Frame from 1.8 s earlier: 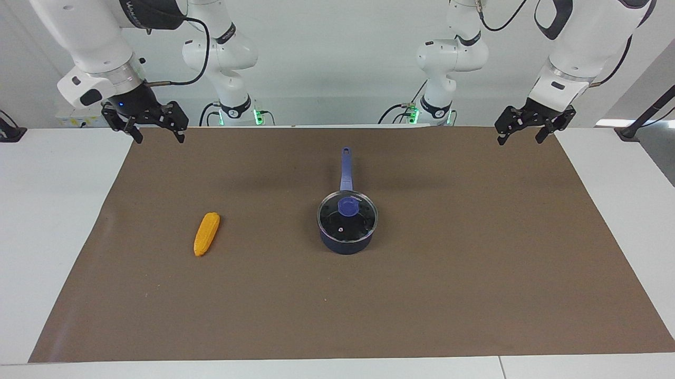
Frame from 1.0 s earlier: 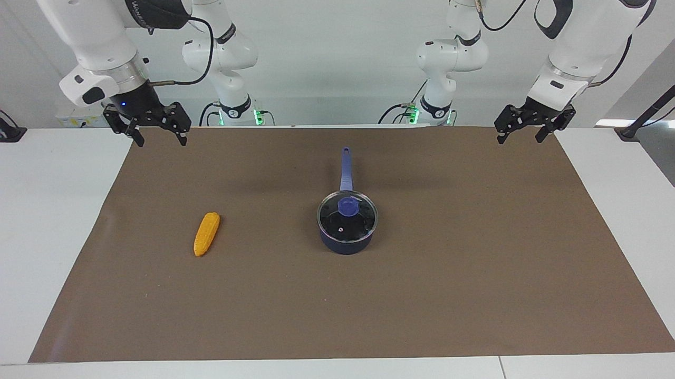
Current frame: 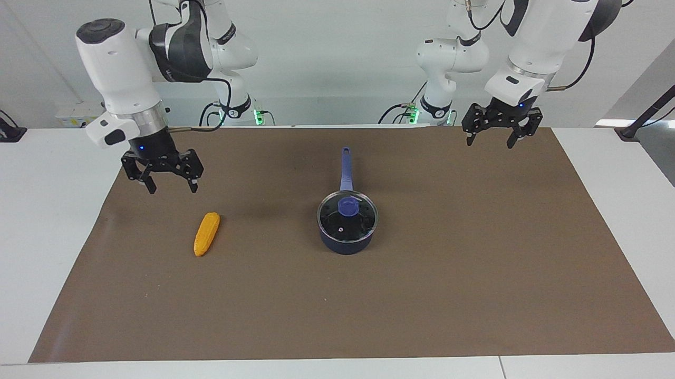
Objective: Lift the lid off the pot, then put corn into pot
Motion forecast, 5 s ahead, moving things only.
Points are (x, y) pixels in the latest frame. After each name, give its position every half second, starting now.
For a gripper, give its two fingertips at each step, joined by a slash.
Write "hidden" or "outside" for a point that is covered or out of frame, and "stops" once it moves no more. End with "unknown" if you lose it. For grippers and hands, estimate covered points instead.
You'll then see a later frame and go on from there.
yellow corn cob: (207, 234) (207, 234) (207, 234) (207, 234) (207, 235) (205, 237) (197, 234) (193, 227) (196, 227) (203, 226) (226, 221)
robot's left gripper: (474, 143)/(511, 145) (439, 150)/(475, 154) (393, 174)/(427, 177) (361, 200)/(394, 200) (339, 206)/(370, 205) (337, 211)/(368, 209) (335, 209)/(366, 208) (329, 207)/(360, 207) (329, 207)/(360, 207) (337, 209)/(357, 209) (341, 206)/(357, 206)
robot's right gripper: (154, 191)/(193, 190) (180, 219)/(215, 219) (195, 226)/(225, 226) (194, 229)/(222, 229) (199, 231)/(219, 231) (200, 232)/(214, 232) (188, 222)/(203, 221) (187, 220)/(203, 219) (189, 220)/(205, 219) (207, 218)/(223, 216) (218, 213)/(234, 211)

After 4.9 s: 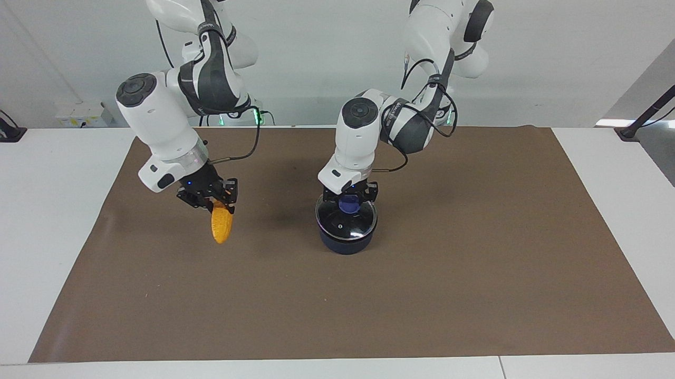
yellow corn cob: (221, 222) (250, 215) (278, 208) (331, 198) (347, 213) (351, 232) (351, 233) (351, 230) stops
glass lid with blue knob: (346, 215) (375, 216) (405, 218) (468, 232) (482, 231) stops
robot's left gripper: (340, 207)/(357, 207) (352, 200)/(369, 200) (397, 209)/(415, 209) (465, 223)/(483, 225) (488, 224)/(505, 226) (478, 220)/(494, 222) (471, 218)/(499, 221) (472, 217)/(502, 221) (489, 204)/(523, 208) (503, 168)/(540, 172) (503, 147)/(540, 150)
robot's right gripper: (215, 214)/(231, 212) (231, 212)/(246, 210) (272, 201)/(288, 200) (323, 191)/(338, 189) (347, 214)/(361, 212) (344, 228)/(358, 227) (344, 228)/(358, 228) (344, 225)/(358, 224) (343, 219)/(356, 219) (338, 220)/(356, 220) (321, 219)/(353, 219)

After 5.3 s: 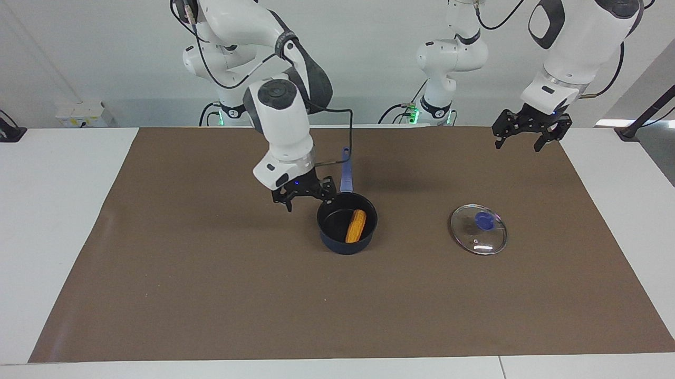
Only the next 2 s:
robot's right gripper: (290, 210)/(324, 208) (230, 175)/(266, 174) (170, 134)/(209, 134) (164, 136)/(202, 136) (162, 141)/(201, 141)

